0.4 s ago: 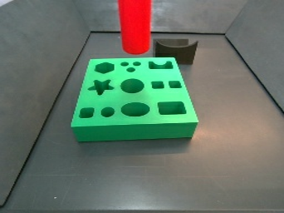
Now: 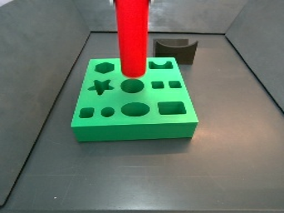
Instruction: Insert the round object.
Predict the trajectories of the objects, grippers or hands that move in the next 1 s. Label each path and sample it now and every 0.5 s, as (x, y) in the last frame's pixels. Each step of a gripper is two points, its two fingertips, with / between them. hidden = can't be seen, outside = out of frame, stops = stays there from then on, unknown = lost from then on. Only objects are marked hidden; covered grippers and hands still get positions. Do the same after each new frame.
red cylinder: (133, 35) (132, 52) (131, 66)
robot gripper: (113, 5)/(151, 4) (115, 32)/(149, 32) (116, 48)/(147, 48)

